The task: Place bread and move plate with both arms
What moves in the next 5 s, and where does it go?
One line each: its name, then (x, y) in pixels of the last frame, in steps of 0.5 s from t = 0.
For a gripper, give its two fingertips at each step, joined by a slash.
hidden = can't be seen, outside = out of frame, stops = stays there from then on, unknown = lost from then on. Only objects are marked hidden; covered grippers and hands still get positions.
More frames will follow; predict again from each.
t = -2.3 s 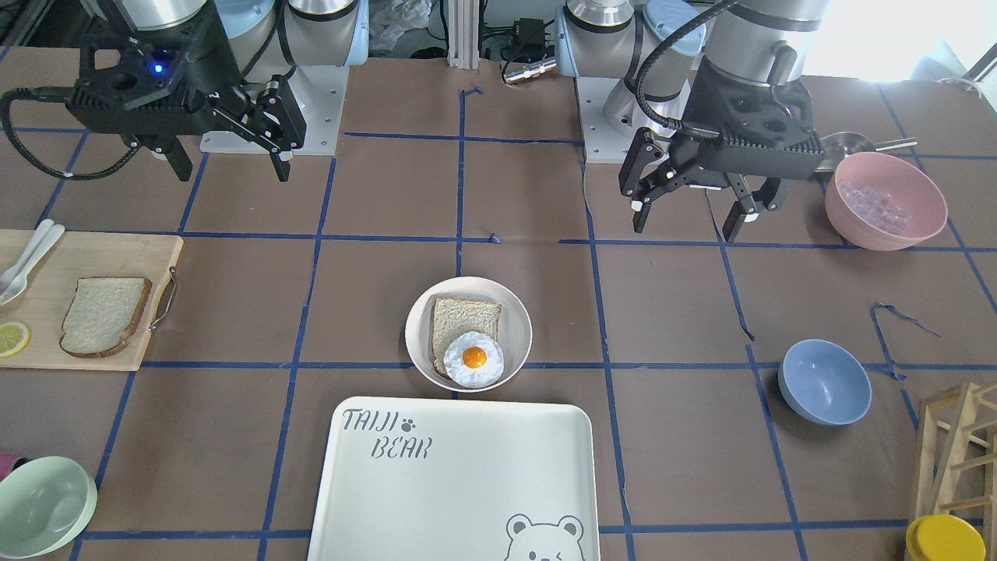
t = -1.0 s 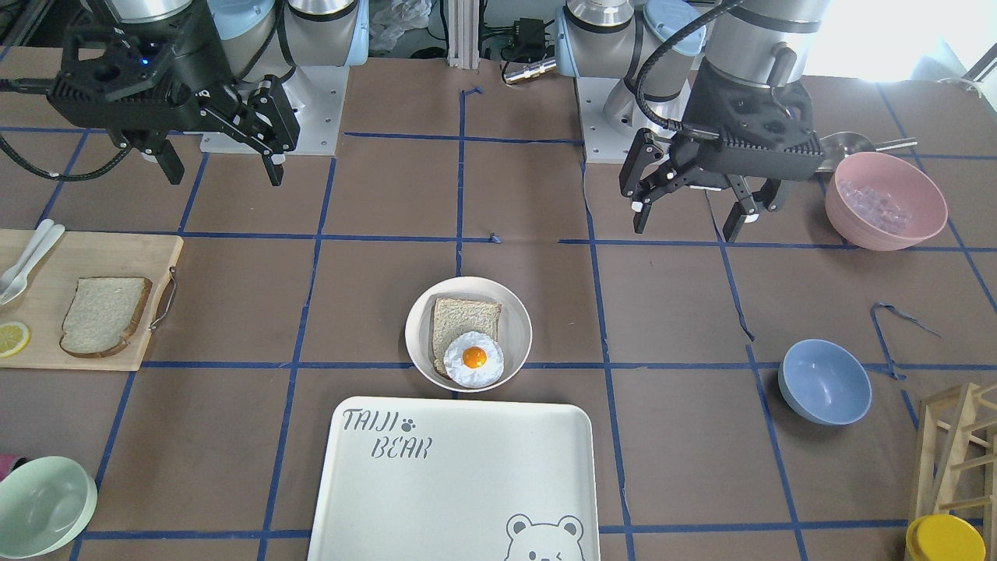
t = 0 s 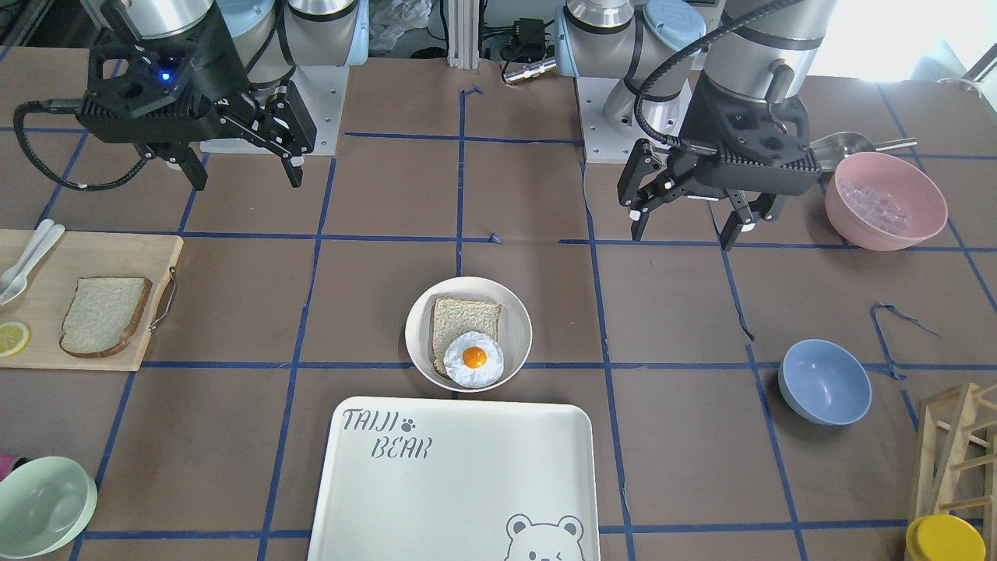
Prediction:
robot's left gripper: (719, 245)/(638, 237) (730, 246)/(648, 237) (732, 245)/(651, 237) (735, 244)/(653, 236) stops
robot's right gripper: (295, 182)/(208, 184) (292, 183)/(204, 185) (291, 182)/(204, 184) (244, 194)/(156, 186) (154, 253)/(78, 242) (145, 295)/(80, 290) (154, 301)/(97, 298) (150, 302)/(98, 299) (151, 302)/(98, 298) (151, 302)/(99, 299) (141, 302)/(103, 299)

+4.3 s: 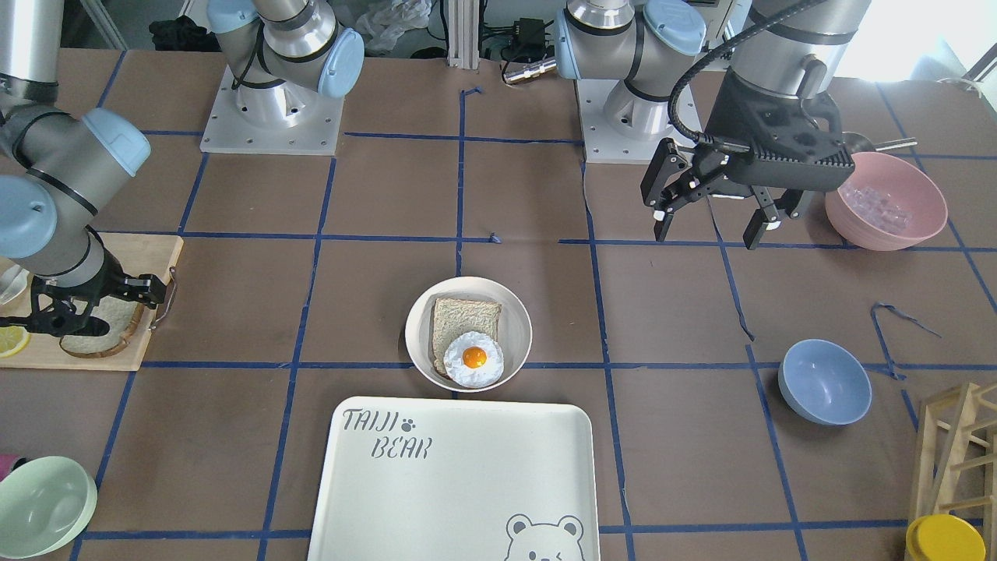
plain bread slice: (104, 315) (96, 317) (89, 319) (90, 314) (91, 309) (163, 314) (280, 326) (398, 338) (420, 342) (424, 342) (429, 341)
robot's left gripper: (742, 244)/(660, 237) (742, 244)/(660, 237) (742, 244)/(660, 237) (741, 245)/(660, 238) (742, 244)/(660, 237) (743, 242)/(661, 235) (741, 233)/(660, 226) (731, 211)/(654, 207) stops
robot's right gripper: (153, 302)/(100, 299) (146, 302)/(99, 298) (129, 301)/(106, 298) (106, 293)/(100, 292) (94, 279)/(87, 277) (167, 279)/(160, 277) (347, 283)/(341, 282) (424, 298)/(419, 297) (430, 303)/(425, 302) (436, 303)/(431, 302) (439, 302)/(434, 301)

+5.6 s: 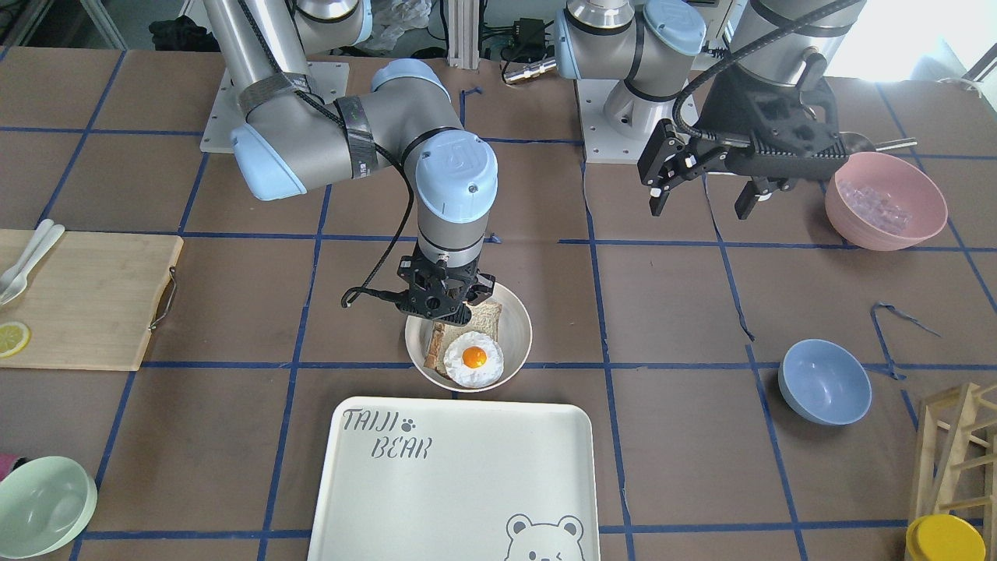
plain bread slice: (438, 340) (442, 342) (446, 344) (456, 341) (466, 338) (474, 335) stops
robot's left gripper: (734, 213)/(656, 210) (734, 213)/(656, 210) (734, 213)/(656, 210) (734, 213)/(656, 210) (734, 213)/(656, 211) (733, 215)/(655, 212) (713, 239)/(641, 236) (657, 281)/(596, 284) (595, 312)/(541, 314) (561, 318)/(512, 316) (553, 322)/(515, 320)
robot's right gripper: (446, 300)/(441, 298) (447, 300)/(442, 299) (459, 306)/(439, 302) (479, 305)/(439, 297) (489, 303)/(439, 294) (424, 300)/(356, 298) (334, 228)/(252, 238) (300, 167)/(210, 174) (285, 169)/(195, 174) (270, 173)/(180, 176) (271, 174)/(183, 177)

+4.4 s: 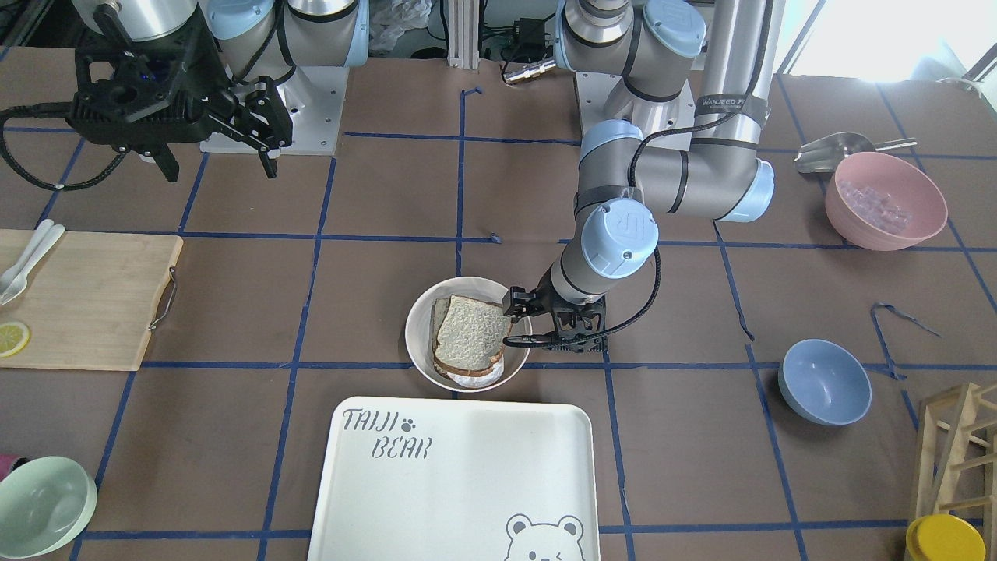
plain bread slice: (474, 335) (476, 331) (479, 328) (483, 336) (486, 361) (478, 406) (475, 446) (474, 485) stops
round white plate: (467, 333) (471, 331) (475, 328) (480, 336) (483, 358) (477, 404) (473, 444) (471, 482) stops
bread slice with fried egg: (466, 340) (470, 337) (473, 333) (478, 342) (482, 366) (475, 413) (472, 453) (469, 491) stops
robot's left gripper: (564, 317)/(514, 315) (554, 322)/(514, 319) (541, 323)/(526, 322) (543, 327)/(540, 327) (545, 341)/(542, 341) (542, 382)/(539, 382) (543, 451)/(540, 451) (538, 468)/(536, 469) (545, 466)/(535, 467) (600, 386)/(541, 391) (647, 247)/(580, 253)

